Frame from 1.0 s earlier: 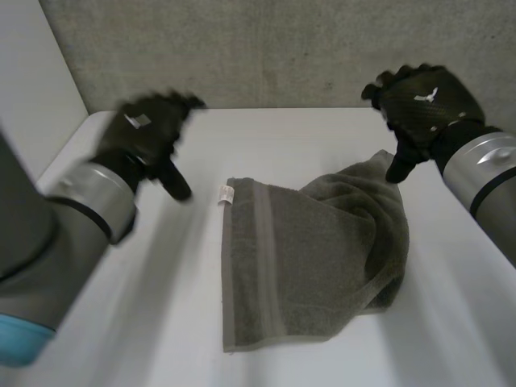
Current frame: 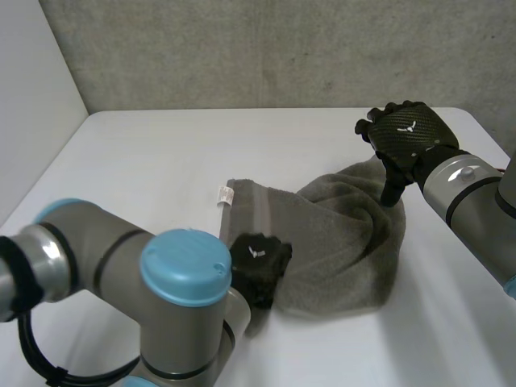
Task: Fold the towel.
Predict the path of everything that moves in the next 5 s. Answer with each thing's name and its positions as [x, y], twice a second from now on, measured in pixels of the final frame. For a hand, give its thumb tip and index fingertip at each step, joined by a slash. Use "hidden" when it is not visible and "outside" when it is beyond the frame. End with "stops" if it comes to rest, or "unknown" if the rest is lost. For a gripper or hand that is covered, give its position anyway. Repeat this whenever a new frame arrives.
gray towel: [310, 246] [299, 226] [287, 206] [282, 204] [279, 226] [276, 229] [273, 219] [270, 208] [270, 207] stops
left robot hand: [263, 306]/[284, 266] [239, 256]/[255, 221] [215, 205]/[226, 176] [200, 188]/[210, 161] [174, 192]/[182, 167] [156, 202]/[164, 178] [144, 215]/[153, 193] [133, 228]/[142, 208] [105, 215]/[115, 196] [107, 217]/[117, 199] [109, 221]/[120, 202]
right robot hand: [388, 202]/[358, 131] [362, 223]/[339, 157] [336, 243]/[321, 184] [337, 225]/[326, 205] [386, 236]/[359, 212] [400, 247]/[370, 219] [390, 258]/[365, 226] [381, 268]/[360, 234] [420, 281]/[389, 235] [416, 271]/[393, 237] [409, 241]/[393, 222]

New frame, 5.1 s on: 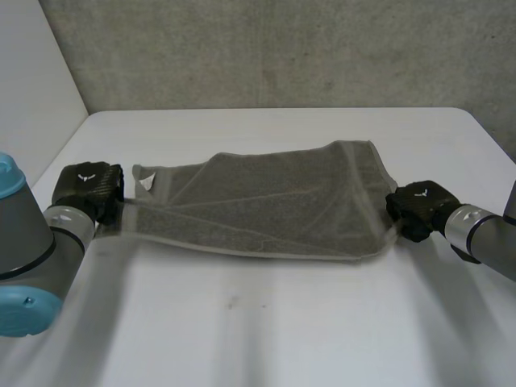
gray towel: [266, 205] [276, 237] [283, 249] [284, 229] [286, 231] [286, 231] [282, 228] [284, 229] [289, 227] [325, 233] [361, 238]
left robot hand: [110, 222]/[120, 202] [93, 265]/[112, 242] [96, 267]/[117, 243] [129, 208]/[143, 187] [115, 185]/[136, 119] [126, 252]/[148, 223] [130, 240]/[148, 182] [126, 259]/[152, 198] [127, 259]/[148, 201] [122, 248]/[147, 184] [118, 237]/[145, 167]
right robot hand: [408, 235]/[393, 218] [470, 267]/[450, 248] [483, 263]/[462, 243] [420, 206]/[406, 185] [430, 175]/[415, 114] [435, 263]/[410, 203] [429, 273]/[405, 215] [440, 267]/[418, 216] [457, 243]/[440, 214] [478, 204]/[460, 180] [498, 165]/[481, 145]

